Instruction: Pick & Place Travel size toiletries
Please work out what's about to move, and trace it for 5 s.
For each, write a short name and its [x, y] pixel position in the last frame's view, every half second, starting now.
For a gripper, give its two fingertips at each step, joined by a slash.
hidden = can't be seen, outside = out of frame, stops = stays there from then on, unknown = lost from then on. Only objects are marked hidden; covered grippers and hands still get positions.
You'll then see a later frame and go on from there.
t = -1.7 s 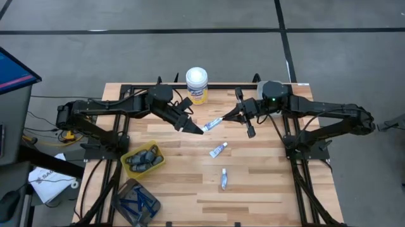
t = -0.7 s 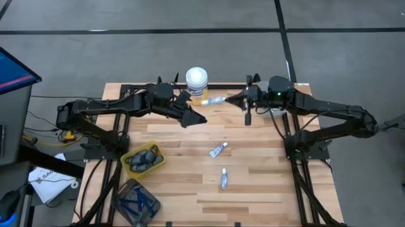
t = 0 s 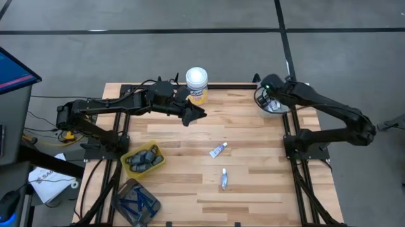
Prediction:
white and blue toothpaste tube: [218, 150] [218, 150] [218, 150] [218, 150] [218, 150] [218, 150] [218, 150] [221, 133] [224, 116] [235, 96] [259, 75]
robot's left gripper: [204, 111]/[207, 115] [204, 111]/[207, 115] [204, 111]/[207, 115] [205, 112]/[207, 116] [205, 116]/[206, 120] [204, 117]/[206, 121] [204, 117]/[206, 121] [204, 117]/[206, 121] [197, 107]/[197, 110] [186, 99]/[186, 103] [186, 98]/[186, 103]
robot's right gripper: [271, 89]/[271, 89] [276, 93]/[276, 93] [262, 99]/[269, 94] [237, 129]/[237, 120] [230, 145]/[227, 137] [226, 148]/[223, 141] [225, 146]/[224, 142] [225, 145]/[224, 143] [224, 129]/[224, 127] [243, 100]/[244, 98] [265, 85]/[266, 84]

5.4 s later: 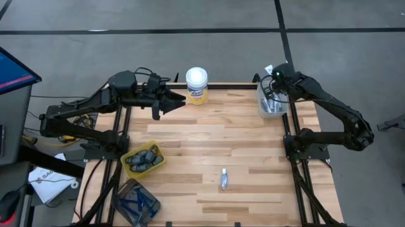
white and blue toothpaste tube: [273, 73] hidden hidden hidden hidden [268, 102] hidden [268, 102] stops
robot's left gripper: [186, 98]/[186, 103] [186, 98]/[186, 103] [186, 99]/[186, 104] [186, 99]/[186, 104] [182, 97]/[181, 102] [179, 95]/[178, 101] [178, 95]/[177, 100] [176, 98]/[174, 103] stops
robot's right gripper: [276, 85]/[277, 84] [270, 95]/[272, 95] [273, 94]/[275, 94] [272, 101]/[274, 101] [270, 103]/[277, 101] [249, 101]/[259, 97] [229, 140]/[234, 131] [230, 151]/[239, 145] [228, 160]/[238, 155] [220, 171]/[230, 166] [222, 173]/[230, 168]

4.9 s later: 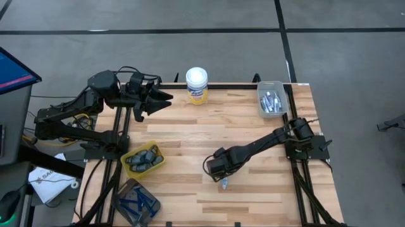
white and blue toothpaste tube: [224, 179] [232, 180] [235, 183] [235, 183] [235, 183] [235, 183] [235, 179] [232, 145] [252, 95] [259, 94] [265, 93]
robot's left gripper: [173, 97]/[172, 102] [173, 97]/[172, 102] [173, 97]/[172, 102] [173, 97]/[172, 103] [173, 97]/[172, 103] [173, 97]/[172, 103] [173, 96]/[171, 102] [169, 95]/[167, 102] [165, 94]/[163, 100] [165, 90]/[164, 96] [165, 90]/[164, 95]
robot's right gripper: [222, 173]/[230, 168] [226, 172]/[229, 170] [226, 170]/[227, 169] [223, 171]/[231, 165] [225, 177]/[231, 171] [229, 178]/[233, 174] [229, 174]/[230, 173] [227, 143]/[228, 142] [245, 92]/[246, 91] [263, 86]/[265, 85] [262, 90]/[267, 87]

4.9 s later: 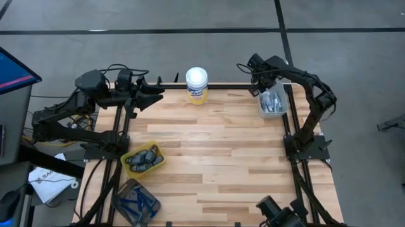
robot's left gripper: [165, 90]/[164, 95] [156, 91]/[155, 96] [136, 104]/[136, 104] [142, 112]/[142, 112] [153, 120]/[153, 120] [157, 123]/[157, 123] stops
robot's right gripper: [263, 90]/[267, 88] [257, 77]/[263, 73] [276, 78]/[276, 78] [271, 102]/[271, 102] [261, 115]/[261, 115] [256, 122]/[256, 122] stops

